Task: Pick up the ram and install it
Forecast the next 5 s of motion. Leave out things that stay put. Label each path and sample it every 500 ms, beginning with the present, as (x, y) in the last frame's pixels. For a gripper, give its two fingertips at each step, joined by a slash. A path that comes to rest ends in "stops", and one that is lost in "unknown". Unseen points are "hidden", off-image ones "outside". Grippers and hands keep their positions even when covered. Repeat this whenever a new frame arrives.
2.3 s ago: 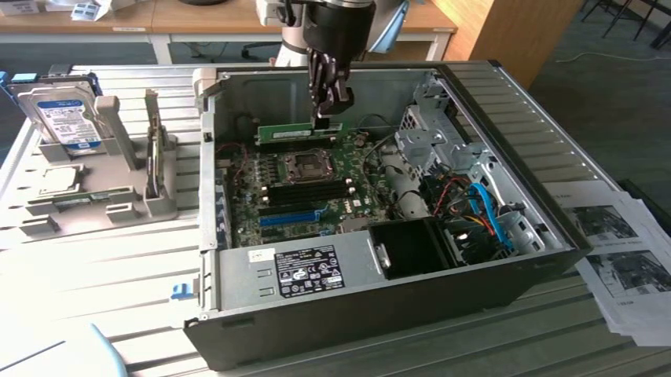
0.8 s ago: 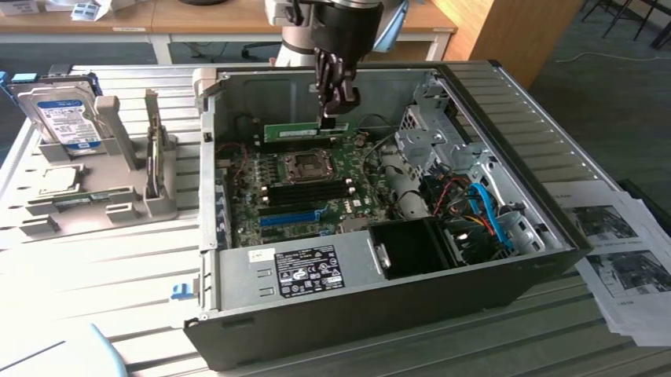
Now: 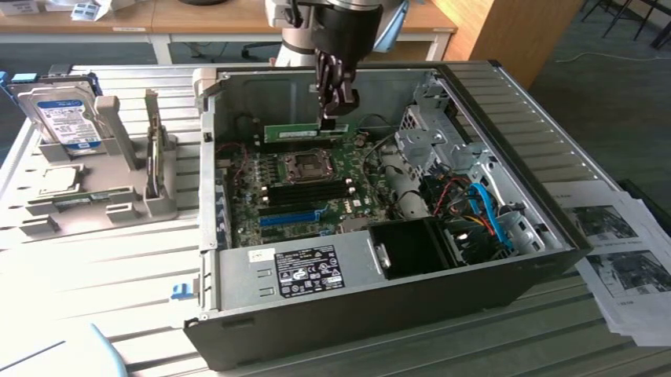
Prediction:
green RAM stick: (306, 132) (306, 135) (306, 138) (306, 139) (306, 139) (307, 141) stops
black robot gripper: (328, 129)/(327, 126) (328, 132)/(326, 129) (327, 135)/(326, 131) (327, 136)/(326, 133) (327, 136)/(326, 133) (327, 138)/(326, 135) stops

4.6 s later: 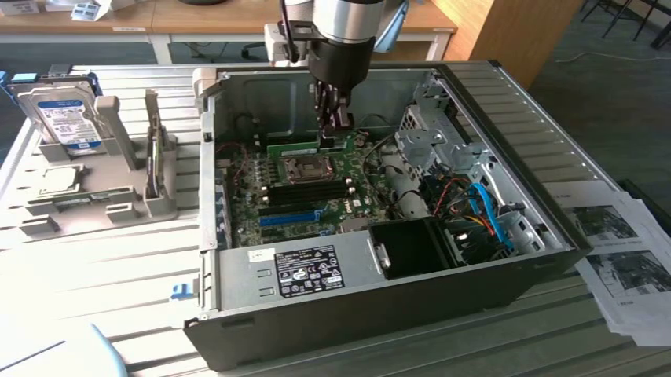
green RAM stick: (307, 150) (307, 145) (307, 139) (307, 137) (307, 136) (307, 136) (307, 138) (307, 140) (307, 141) (307, 146) (307, 150)
black robot gripper: (327, 147)/(326, 143) (328, 141)/(327, 138) (328, 136)/(327, 133) (329, 133)/(328, 130) (329, 133)/(328, 130) (329, 133)/(328, 130) (329, 135)/(328, 132) (329, 137)/(327, 133) (328, 138)/(327, 135) (328, 142)/(327, 139) (327, 147)/(326, 143)

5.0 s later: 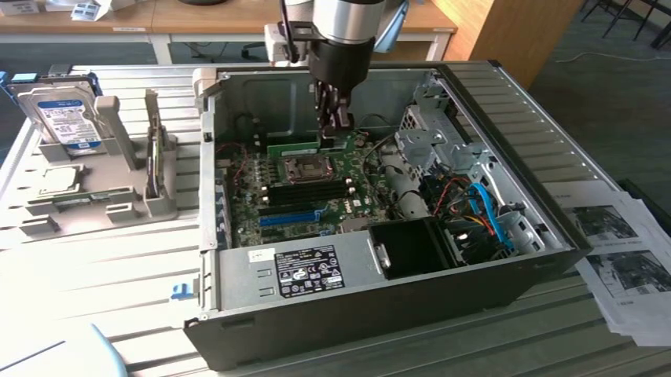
green RAM stick: (307, 150) (307, 153) (307, 156) (307, 159) (307, 161) (307, 162) stops
black robot gripper: (327, 147)/(326, 143) (327, 150)/(326, 147) (326, 153)/(325, 150) (326, 156)/(325, 153) (326, 158)/(325, 154) (326, 158)/(325, 155) stops

